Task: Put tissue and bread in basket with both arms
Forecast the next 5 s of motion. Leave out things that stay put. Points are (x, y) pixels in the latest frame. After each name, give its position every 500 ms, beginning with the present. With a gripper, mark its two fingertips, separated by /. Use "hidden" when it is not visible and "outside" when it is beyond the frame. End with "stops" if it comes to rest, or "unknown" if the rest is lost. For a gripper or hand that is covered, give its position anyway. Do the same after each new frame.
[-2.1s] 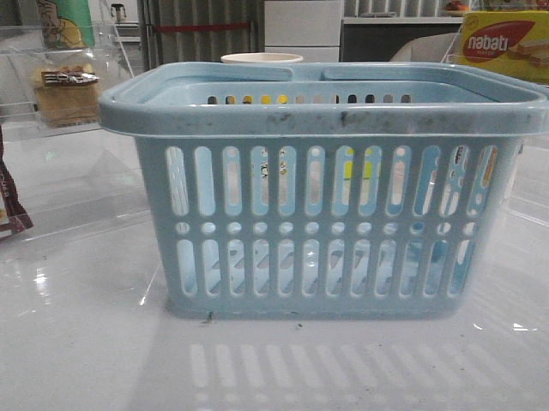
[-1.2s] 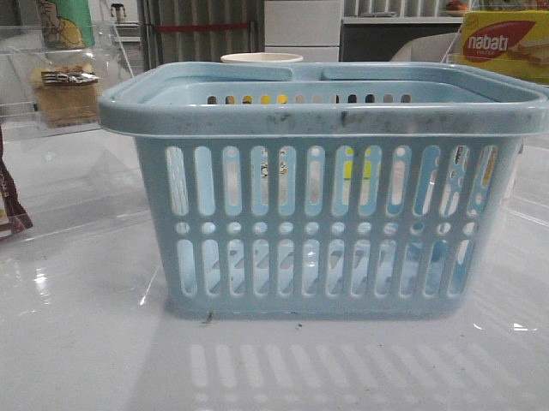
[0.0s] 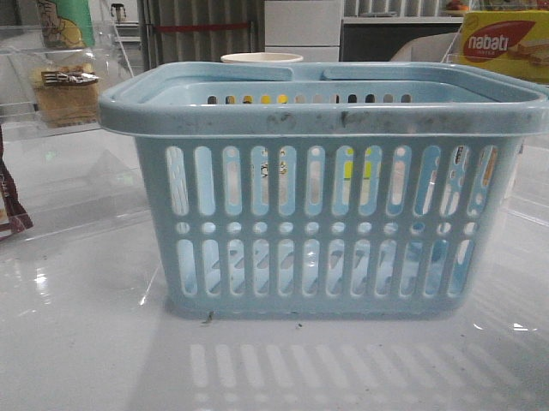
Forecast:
black tissue pack: hidden hidden hidden hidden hidden hidden hidden (357, 58) (378, 124) (399, 192) (420, 259)
right gripper: outside outside outside outside outside outside outside (347, 45)/(386, 57) (402, 58)/(431, 65) (459, 71)/(478, 73) (515, 85)/(524, 82)

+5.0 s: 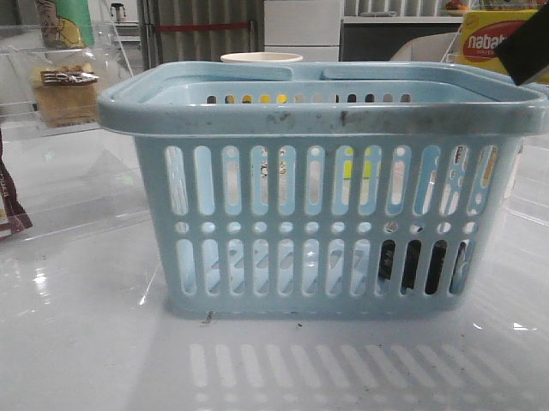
bread in clear wrapper: (66, 89) (66, 89) (66, 89) (66, 82) (68, 50) (70, 17) (161, 15) (261, 77) (270, 157) (262, 196) (260, 205)
left gripper: outside outside outside (57, 50)/(1, 63) outside outside outside outside (280, 80)/(249, 79) outside outside

